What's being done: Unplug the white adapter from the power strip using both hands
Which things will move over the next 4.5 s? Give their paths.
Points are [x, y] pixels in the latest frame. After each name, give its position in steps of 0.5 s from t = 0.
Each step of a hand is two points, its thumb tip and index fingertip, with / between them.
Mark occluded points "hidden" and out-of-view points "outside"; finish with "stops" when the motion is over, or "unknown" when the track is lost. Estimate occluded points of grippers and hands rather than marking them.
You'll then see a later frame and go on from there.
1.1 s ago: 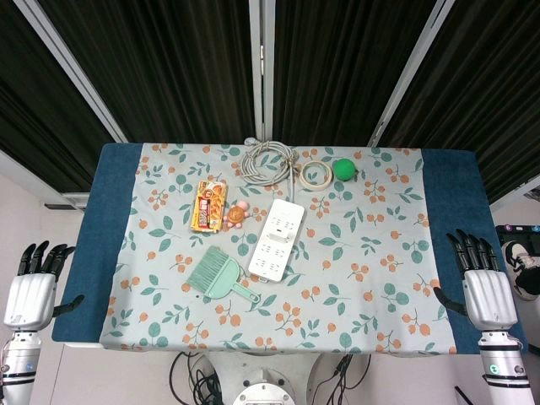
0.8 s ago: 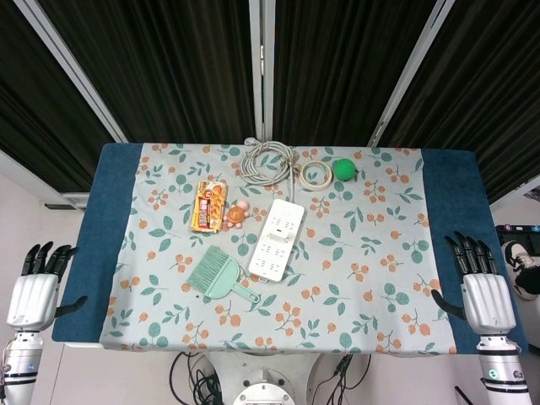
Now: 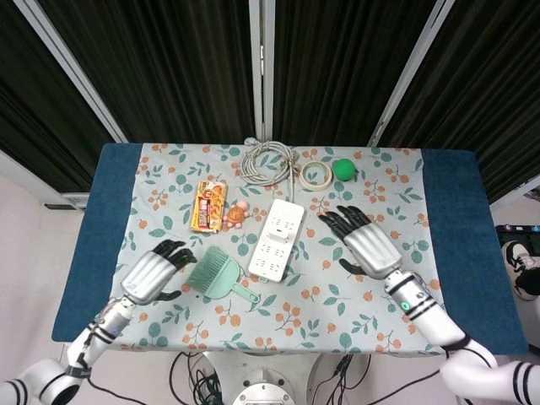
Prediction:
white adapter: [281, 232] hidden hidden hidden hidden hidden hidden hidden [315, 224] [344, 246]
left robot hand: [180, 293]/[197, 261] [232, 294]/[251, 266] [247, 296]/[268, 269] [249, 294]/[270, 267] [250, 293]/[270, 266] [252, 293]/[272, 266] [253, 293]/[274, 266] [253, 291]/[273, 264] [247, 285]/[267, 256] [202, 267]/[213, 231]
right robot hand: [340, 261]/[319, 216] [283, 246]/[253, 213] [284, 246]/[256, 217] [282, 242]/[262, 225] [282, 240]/[265, 226] [285, 240]/[269, 226] [289, 240]/[273, 226] [296, 239]/[281, 225] [309, 233]/[298, 220] [340, 255]/[332, 235]

